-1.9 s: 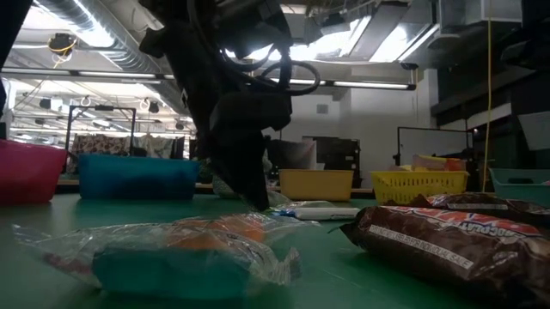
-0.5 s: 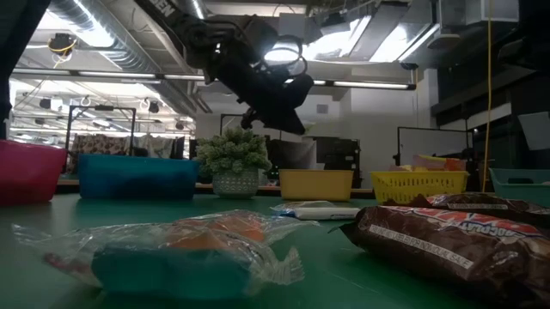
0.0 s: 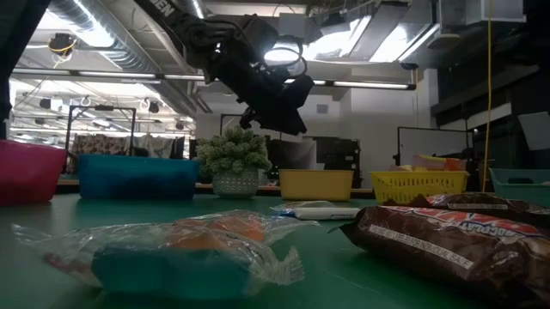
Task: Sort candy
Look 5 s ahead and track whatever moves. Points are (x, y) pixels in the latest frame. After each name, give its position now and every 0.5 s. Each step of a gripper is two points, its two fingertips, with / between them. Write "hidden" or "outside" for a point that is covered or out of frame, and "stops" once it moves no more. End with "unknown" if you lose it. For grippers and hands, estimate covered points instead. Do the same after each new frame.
light green candy in clear wrapper: (305, 207) (305, 207) (305, 207) (305, 207) (305, 207) (306, 203) (305, 187) (303, 167) (308, 159) hidden hidden
robot's left gripper: (299, 131)/(304, 130) (310, 107)/(316, 104) (308, 35)/(311, 25) outside outside outside outside outside outside outside outside
robot's right gripper: outside (501, 49)/(467, 48) (410, 39)/(386, 45) (344, 135)/(326, 128) (337, 200)/(316, 191) (333, 219)/(321, 213) (319, 212)/(318, 211) (315, 168)/(315, 168) (319, 156)/(319, 156) (326, 159)/(326, 159) (330, 161)/(329, 158)

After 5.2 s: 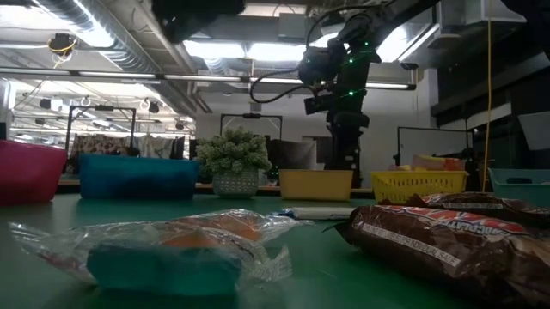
teal candy in clear wrapper: (159, 261) (159, 261) (162, 258) (178, 248) (217, 127) (290, 62) (319, 89) (308, 120) (304, 121) hidden hidden
orange candy in clear wrapper: (216, 233) (216, 233) (221, 229) (220, 225) (193, 233) (179, 239) stops
robot's left gripper: (236, 1)/outside (144, 123)/(59, 54) (133, 256)/(44, 270) (120, 268)/(78, 278) (89, 189)/(87, 189) (247, 45)/(247, 45) (314, 123)/(314, 123) (302, 125)/(303, 125) (297, 126)/(298, 126) (294, 127)/(301, 125) (305, 124)/(313, 120)
robot's right gripper: (338, 163)/(335, 160) (362, 166)/(356, 164) (364, 164)/(358, 162) (367, 125)/(360, 135) (439, 79)/(404, 104) outside/(489, 126) (518, 128)/(470, 131) (512, 135)/(464, 138) (497, 124)/(447, 133) (503, 109)/(451, 128) (504, 108)/(455, 122)

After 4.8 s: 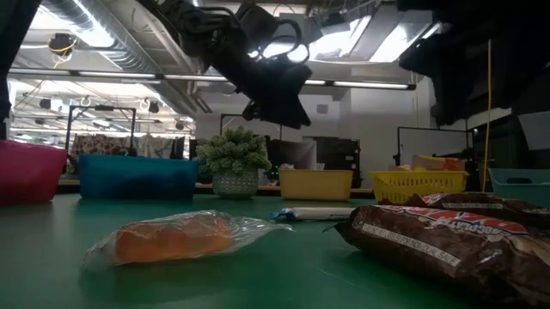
brown PayDay chocolate bar: (492, 211) (492, 211) (492, 211) (492, 211) (479, 164) (428, 98) (402, 61) (396, 52) (390, 43) (363, 39) (363, 39)
robot's left gripper: (300, 125)/(308, 123) (310, 121)/(318, 118) (313, 120)/(320, 116) (325, 112)/(332, 107) (348, 84)/(352, 72) (354, 57)/(355, 45) (350, 35)/(346, 41) (349, 31)/(343, 36) (344, 38)/(338, 43) (349, 29)/(344, 32) (348, 30)/(346, 32)
robot's right gripper: (498, 106)/(447, 123) (524, 175)/(472, 174) (517, 218)/(468, 208) (509, 222)/(485, 217) (489, 183)/(474, 182) (417, 105)/(407, 106) (396, 59)/(387, 69) (396, 48)/(387, 62) (401, 49)/(392, 63) (362, 34)/(355, 48) (363, 34)/(356, 48)

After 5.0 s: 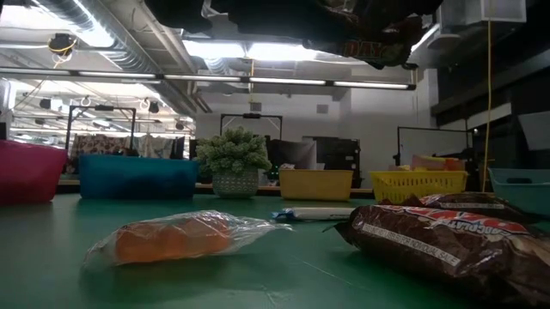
brown PayDay chocolate bar: (363, 39) (351, 41) (279, 7) hidden hidden hidden hidden hidden hidden hidden hidden
white and blue wrapped candy bar: (321, 214) (321, 214) (321, 214) (321, 214) (321, 214) (321, 214) (321, 214) (321, 213) (320, 211) (309, 172) (282, 81)
robot's left gripper: (348, 30)/(346, 32) (343, 31)/(341, 32) outside outside outside outside (98, 34)/(104, 12) (110, 27)/(116, 3) (136, 38)/(136, 21) (159, 24)/(149, 0) outside
robot's right gripper: (363, 34)/(356, 48) (378, 26)/(361, 63) (363, 43)/(347, 64) (367, 101)/(352, 112) (344, 103)/(332, 115) (333, 105)/(321, 116) (334, 196)/(320, 194) (338, 219)/(326, 215) (340, 218)/(330, 216) (337, 183)/(326, 186) (303, 79)/(294, 91)

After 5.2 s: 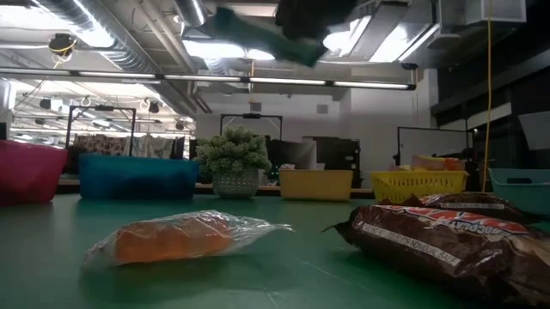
robot's left gripper: outside outside outside outside outside outside outside outside outside outside (68, 7)/outside
robot's right gripper: (290, 38)/(282, 55) outside/(271, 20) outside outside outside outside/(249, 8) (309, 15)/(296, 54) (394, 80)/(371, 99) (459, 121)/(430, 126) (474, 177)/(455, 177) (433, 194)/(434, 193)

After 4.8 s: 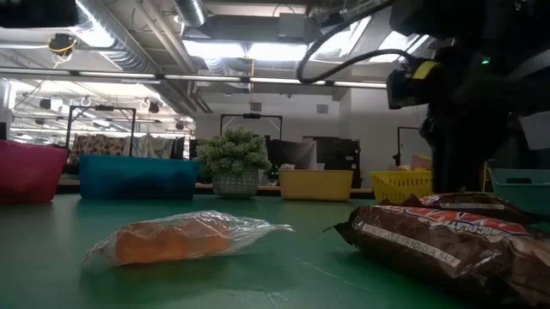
robot's left gripper: outside (68, 6)/outside (67, 4)/outside (135, 9)/outside outside outside outside outside outside stops
robot's right gripper: (446, 195)/(437, 194) (438, 207)/(440, 204) (441, 222)/(443, 217) (443, 222)/(443, 220) (425, 208)/(424, 208) (381, 127)/(376, 138) outside outside outside outside outside

